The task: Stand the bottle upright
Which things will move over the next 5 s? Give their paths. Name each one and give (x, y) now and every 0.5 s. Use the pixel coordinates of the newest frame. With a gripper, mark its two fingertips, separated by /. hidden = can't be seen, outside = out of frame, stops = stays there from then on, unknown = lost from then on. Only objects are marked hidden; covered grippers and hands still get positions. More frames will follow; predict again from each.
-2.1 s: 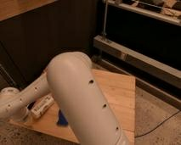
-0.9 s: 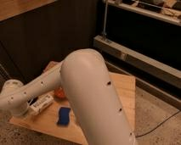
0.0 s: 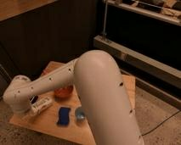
white bottle: (39, 107) (38, 107) (38, 107) (37, 107) (37, 107) (36, 107) (36, 107) (36, 107) (36, 106) stops
robot's right gripper: (21, 124)/(16, 119) (19, 123)/(14, 118) (19, 123)/(14, 118) (19, 123)/(14, 117) (19, 121)/(14, 115) (19, 120)/(14, 115) (18, 121)/(14, 114) (19, 119)/(15, 113) (20, 118)/(16, 111) (19, 116)/(16, 109) (19, 114)/(16, 107)

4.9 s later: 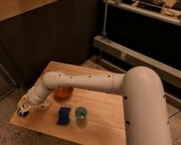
white bottle: (35, 105) (36, 104) (37, 105) (37, 104) (38, 104) (39, 104) (39, 104) (40, 103) (40, 101) (37, 101) (35, 103)
robot's right gripper: (19, 115)/(16, 107) (20, 113)/(17, 105) (21, 114)/(19, 106) (21, 113)/(19, 105) (23, 111)/(21, 104) (23, 111)/(21, 103) (24, 111)/(23, 103) (24, 108)/(23, 100) (23, 108)/(22, 100) (19, 106)/(19, 100) (20, 105)/(20, 104)

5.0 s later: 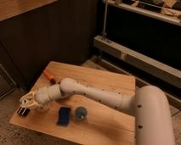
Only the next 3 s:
white bottle: (35, 103) (36, 103) (37, 104) (38, 104) (39, 102) (40, 101) (40, 101)
robot's right gripper: (20, 105)/(20, 104) (22, 105)/(22, 102) (24, 112)/(24, 95) (28, 114)/(28, 91) (29, 112)/(30, 89) (28, 108)/(25, 84) (39, 102)/(26, 81)

